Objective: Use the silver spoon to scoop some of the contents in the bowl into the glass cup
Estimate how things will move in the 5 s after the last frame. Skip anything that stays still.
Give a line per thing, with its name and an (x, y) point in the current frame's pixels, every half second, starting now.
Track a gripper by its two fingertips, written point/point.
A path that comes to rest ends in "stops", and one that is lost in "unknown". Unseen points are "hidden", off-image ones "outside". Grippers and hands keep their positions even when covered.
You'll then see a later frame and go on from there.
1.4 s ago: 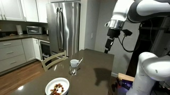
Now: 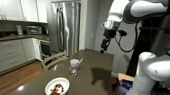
gripper: (105, 51)/(102, 53) (96, 51)/(91, 53) (90, 53)/(84, 54) (88, 55)/(82, 56) (88, 57)/(82, 57) (88, 58)/(82, 57) (85, 59)/(79, 58) (84, 60)/(78, 59) stops

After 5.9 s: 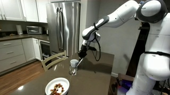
silver spoon: (77, 66) (77, 66) (77, 66) (77, 66) (77, 66) (77, 66) (76, 65) (76, 64) (77, 61) (75, 60) (72, 60)
gripper: (80, 61)/(80, 61) (82, 61)/(79, 61) (84, 61)/(78, 61) (82, 62)/(78, 62) (81, 62)/(80, 62) (80, 62)/(80, 62) (80, 62)/(80, 62) (80, 60)/(80, 60) (80, 56)/(80, 56) (79, 53)/(79, 53) (76, 54)/(76, 54)

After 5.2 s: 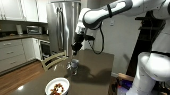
silver spoon: (71, 61) (71, 66) (70, 71) (70, 75) (67, 76) (65, 76) (63, 76) (63, 76) (63, 77) (63, 79) (61, 82)
gripper: (75, 55)/(75, 55) (74, 60)/(74, 60) (74, 65)/(74, 65) (74, 68)/(73, 68) (70, 70)/(70, 70) (68, 70)/(67, 71) (67, 70)/(67, 70) (67, 69)/(67, 69) (67, 70)/(67, 70) (67, 73)/(67, 73) (65, 76)/(65, 76)

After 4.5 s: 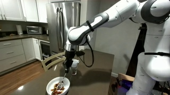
silver spoon: (63, 79) (61, 82) (61, 83) (61, 84) (61, 85) (61, 84) (60, 82) (60, 79) (60, 78) (60, 75) (60, 71)
small red trail mix piece: (56, 91) (56, 93) (55, 93) (54, 94) (54, 94) (54, 94) (53, 91) (53, 88) (53, 87) (53, 84) (54, 79)
gripper: (67, 73)/(67, 73) (66, 76)/(65, 76) (66, 78)/(65, 78) (66, 78)/(66, 78) (67, 78)/(67, 78) (67, 77)/(66, 77) (66, 74)/(66, 74) (66, 72)/(65, 72) (66, 71)/(66, 71) (66, 69)/(66, 69) (66, 65)/(66, 65)

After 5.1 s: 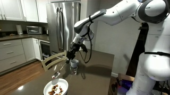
silver spoon: (61, 70) (66, 66) (70, 66) (72, 64) (74, 63) (76, 61) (77, 62) (78, 62) stops
small red trail mix piece: (54, 78) (59, 74) (64, 73) (66, 71) (69, 69) (71, 67) (73, 67) (73, 68) (73, 69) (74, 72) (74, 73)
gripper: (67, 64)/(67, 64) (72, 61)/(72, 60) (76, 60)/(76, 60) (78, 59)/(78, 59) (79, 58)/(79, 58) (81, 57)/(81, 56) (82, 57)/(82, 57) stops

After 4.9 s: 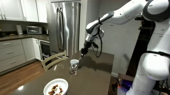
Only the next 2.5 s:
silver spoon: (77, 63) (77, 65) (76, 67) (76, 67) (76, 68) (77, 69)
gripper: (82, 58)/(82, 58) (81, 59)/(81, 59) (80, 62)/(80, 62) (81, 63)/(81, 63) (81, 63)/(80, 63) (82, 62)/(79, 63)

